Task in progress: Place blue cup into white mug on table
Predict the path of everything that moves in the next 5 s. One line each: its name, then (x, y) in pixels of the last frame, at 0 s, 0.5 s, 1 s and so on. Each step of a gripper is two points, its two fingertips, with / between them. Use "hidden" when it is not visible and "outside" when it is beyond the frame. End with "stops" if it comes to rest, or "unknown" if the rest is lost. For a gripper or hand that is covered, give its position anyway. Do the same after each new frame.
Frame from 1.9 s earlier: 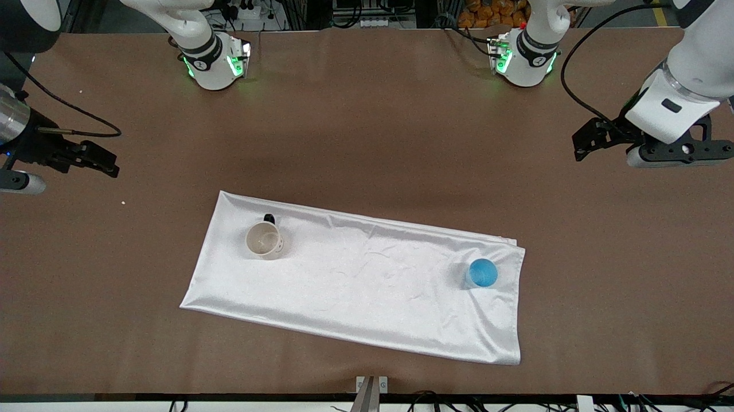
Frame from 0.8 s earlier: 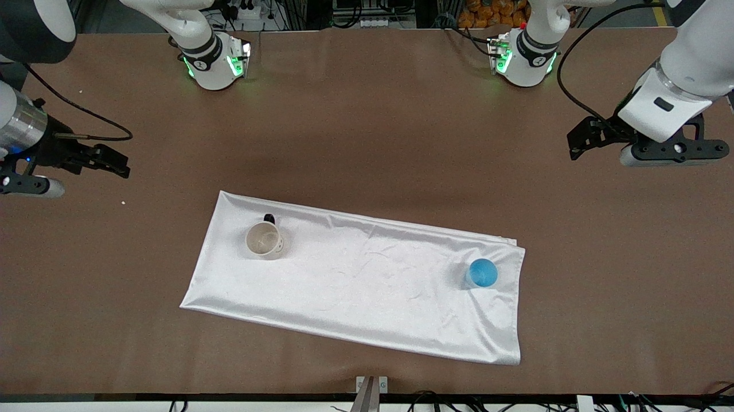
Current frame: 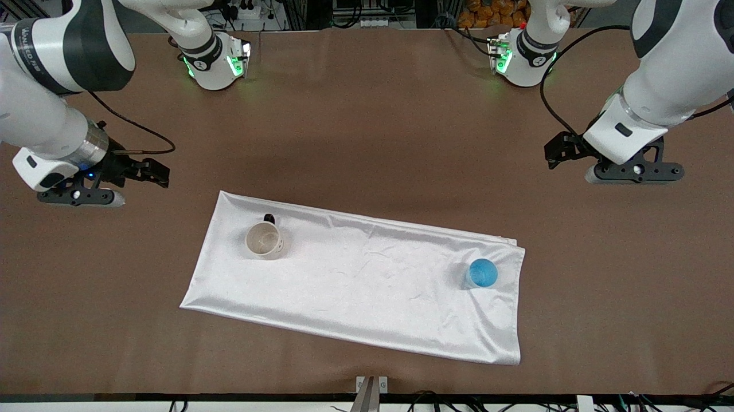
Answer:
white mug: (265, 239) (265, 239) (265, 239) (265, 239) (265, 239) (266, 242) (268, 243) (276, 237) (285, 232) (314, 205) (344, 176)
blue cup: (482, 274) (482, 274) (482, 274) (482, 274) (482, 274) (482, 274) (482, 273) (482, 273) (483, 272) (491, 270) (505, 262)
robot's left gripper: (551, 166)/(597, 167) (515, 189)/(557, 193) (490, 215)/(530, 219) (467, 235)/(503, 241) (458, 252)/(492, 259) (449, 259)/(482, 266) (448, 259)/(478, 265) (460, 263)/(466, 264) (464, 267)/(467, 268) (467, 271)/(470, 272) (482, 260)/(485, 261)
robot's right gripper: (124, 183)/(165, 184) (144, 190)/(182, 191) (210, 192)/(244, 191) (237, 195)/(269, 194) (258, 206)/(288, 204) (259, 219)/(289, 216) (262, 231)/(284, 229) (273, 231)/(275, 231) (282, 220)/(284, 220) (319, 187)/(322, 187) (345, 161)/(348, 161)

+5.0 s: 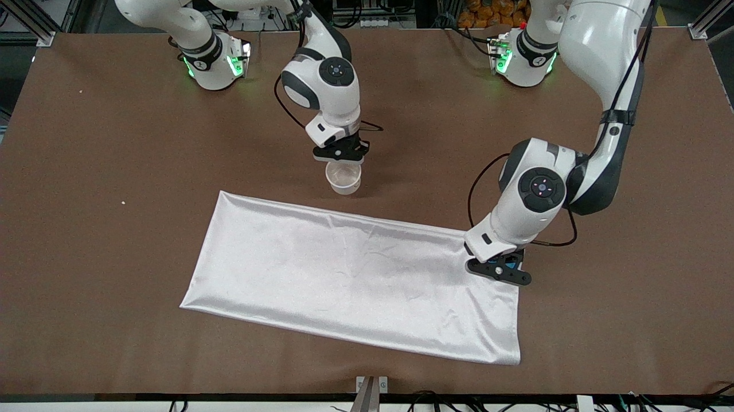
blue cup: (505, 262) (524, 234) (535, 201) (538, 191) (542, 182) (532, 176) (494, 175) (435, 176) (396, 163) (378, 160) (364, 159)
robot's left gripper: (482, 260)/(485, 261) (501, 229)/(505, 230) (520, 188)/(524, 189) (522, 169)/(527, 169) (528, 169)/(532, 169) (523, 169)/(527, 170) (477, 165)/(481, 166) (418, 165)/(422, 167) (379, 155)/(382, 156) (354, 144)/(357, 145) (339, 151)/(342, 152)
robot's right gripper: (345, 161)/(348, 161) (353, 146)/(355, 147) (350, 150)/(352, 151) (351, 152)/(353, 153) (343, 151)/(362, 154) (339, 146)/(368, 153) (310, 177)/(341, 183) (222, 221)/(255, 227) (205, 230)/(236, 235) (172, 218)/(207, 220) (146, 174)/(182, 173)

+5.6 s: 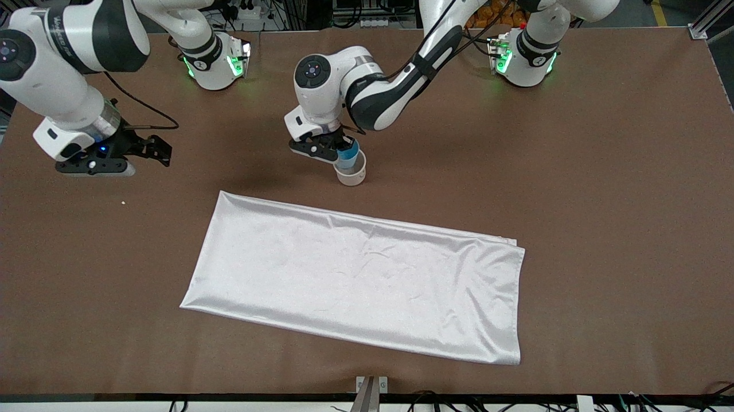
robot's left gripper: (331, 149)/(334, 150) (333, 153)/(336, 153) (332, 155)/(342, 159) (322, 153)/(352, 162) (361, 153)/(399, 157) (427, 160)/(472, 156) (499, 167)/(544, 161) (522, 166)/(565, 161) (542, 171)/(584, 165) (549, 173)/(592, 168) (564, 176)/(608, 171)
robot's right gripper: (127, 163)/(166, 163) (90, 167)/(135, 167) (61, 171)/(106, 174) (54, 168)/(98, 171) (57, 169)/(99, 172) (55, 167)/(97, 170) stops

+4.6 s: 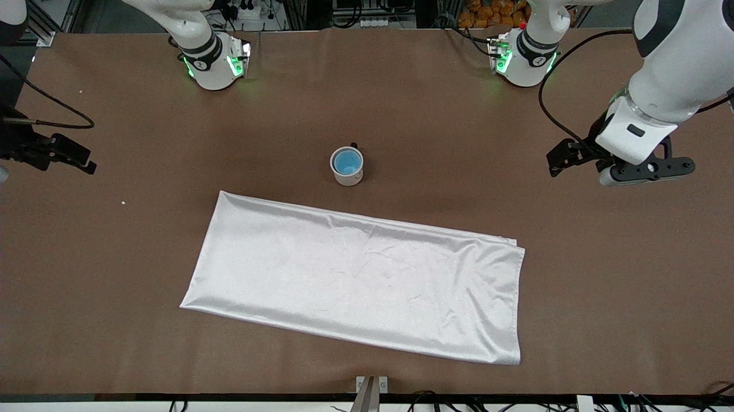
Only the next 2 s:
robot's left gripper: (553, 174)/(596, 169) (565, 175)/(609, 171) stops
robot's right gripper: (49, 166)/(92, 170) (50, 167)/(93, 170) (57, 168)/(101, 170) (66, 167)/(109, 169) (65, 167)/(108, 169)

